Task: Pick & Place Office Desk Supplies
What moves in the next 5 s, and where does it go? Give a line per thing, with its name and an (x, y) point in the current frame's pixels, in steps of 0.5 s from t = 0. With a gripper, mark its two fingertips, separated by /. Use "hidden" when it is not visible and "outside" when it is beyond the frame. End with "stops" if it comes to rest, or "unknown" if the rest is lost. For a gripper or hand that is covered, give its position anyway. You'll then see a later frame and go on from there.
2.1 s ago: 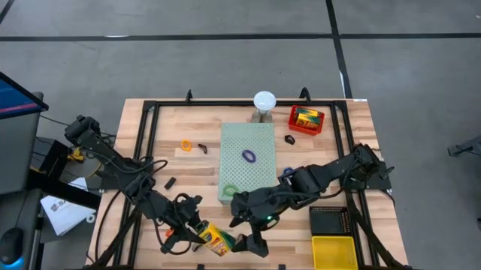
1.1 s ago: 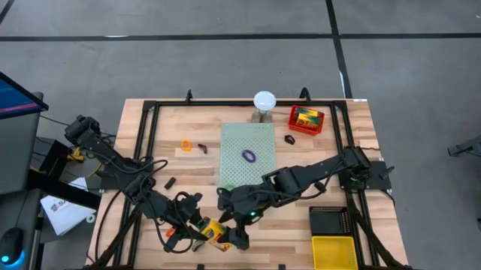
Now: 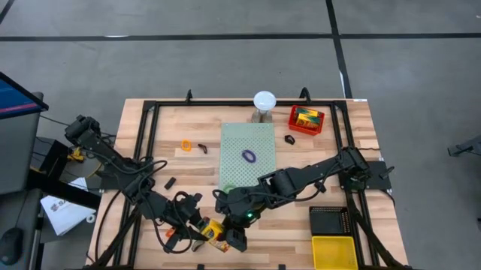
yellow crayon box: (218, 235) (216, 236) (250, 215) (285, 157) (305, 132) (304, 119) (306, 120) stops
robot's left gripper: (212, 232)/(209, 239) (201, 219)/(197, 230) (189, 212)/(185, 224) (186, 197)/(184, 209) (189, 162)/(191, 172) (196, 148)/(199, 158) (197, 149)/(200, 160) stops
robot's right gripper: (218, 240)/(219, 234) (220, 243)/(221, 237) (254, 220)/(255, 214) (285, 167)/(288, 161) (307, 141)/(308, 136) (303, 122)/(304, 118) (305, 121)/(306, 116) (309, 130)/(310, 125) (309, 126)/(310, 121) stops

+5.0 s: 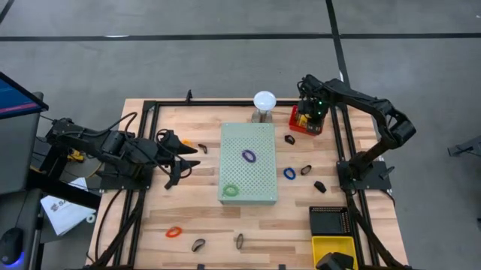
robot's left gripper: (198, 151)/(201, 161) (198, 151)/(201, 161) (197, 158)/(199, 169) (192, 173)/(192, 183) (184, 190)/(183, 200) (191, 181)/(193, 191) (201, 154)/(206, 161) stops
robot's right gripper: (310, 126)/(311, 121) (310, 126)/(312, 118) (312, 124)/(316, 118) (305, 140)/(312, 139) (291, 172)/(298, 172) (287, 153)/(292, 155) (295, 140)/(301, 141) (297, 141)/(303, 141) (295, 137)/(298, 138) (292, 140)/(295, 141) (291, 140)/(291, 140)

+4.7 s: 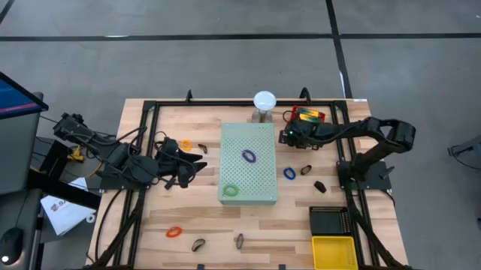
robot's left gripper: (203, 156)/(207, 162) (203, 156)/(207, 163) (204, 160)/(207, 167) (205, 168)/(207, 177) (204, 174)/(206, 183) (203, 177)/(204, 187) (203, 176)/(205, 186) (204, 172)/(205, 182) stops
robot's right gripper: (290, 142)/(293, 143) (293, 141)/(293, 141) (299, 161)/(299, 161) (310, 203)/(310, 203) (333, 223)/(333, 223) (342, 221)/(344, 220) (332, 217)/(342, 215) (309, 180)/(318, 181) (318, 185)/(326, 184) (316, 187)/(324, 186) (304, 183)/(304, 183)

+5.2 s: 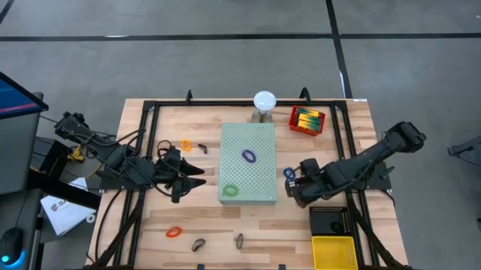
robot's right gripper: (301, 184)/(301, 184) (325, 222)/(325, 222) (344, 219)/(346, 219) (344, 218)/(349, 217) (313, 192)/(319, 190) (309, 170)/(314, 167) (308, 167)/(313, 168) (307, 170)/(312, 171) (304, 167)/(304, 167) (291, 165)/(291, 165) (302, 206)/(302, 206)

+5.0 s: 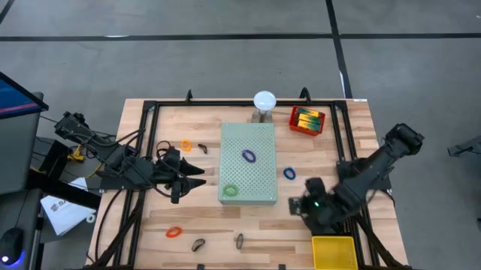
robot's left gripper: (205, 172)/(206, 181) (205, 172)/(207, 181) (209, 179)/(211, 188) (210, 179)/(211, 189) (184, 169)/(190, 175) (198, 117)/(206, 120) (181, 126)/(184, 135) (192, 138)/(191, 146) (203, 141)/(201, 150) (201, 148)/(201, 150) (195, 150)/(195, 150)
robot's right gripper: (299, 204)/(299, 204) (332, 213)/(332, 213) (337, 217)/(340, 217) (332, 219)/(343, 217) (310, 207)/(321, 205) (309, 194)/(320, 193) (315, 188)/(326, 186) stops

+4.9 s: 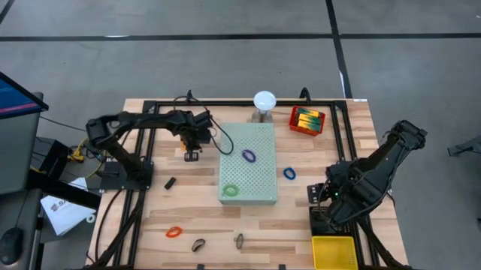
thin dark brown hair tie: (199, 149) (215, 161) (231, 174) (243, 178) (246, 174) (247, 171) (246, 171) (244, 169) (249, 175) (283, 203) hidden
robot's left gripper: (196, 149)/(196, 149) (196, 159)/(196, 159) (228, 176)/(228, 176) (246, 181)/(246, 181) (249, 173)/(248, 173) (249, 172)/(249, 172) (249, 172)/(249, 172) (248, 176)/(247, 178) (239, 188)/(237, 195) (198, 201)/(197, 208) (190, 202)/(189, 210)
robot's right gripper: (316, 188)/(327, 187) (311, 186)/(321, 185) (283, 189)/(290, 184) (259, 178)/(265, 168) (247, 174)/(251, 162) (245, 174)/(247, 165) (245, 172)/(245, 169) (245, 166)/(245, 166) (250, 168)/(250, 168) (283, 201)/(283, 201) (332, 212)/(332, 212)

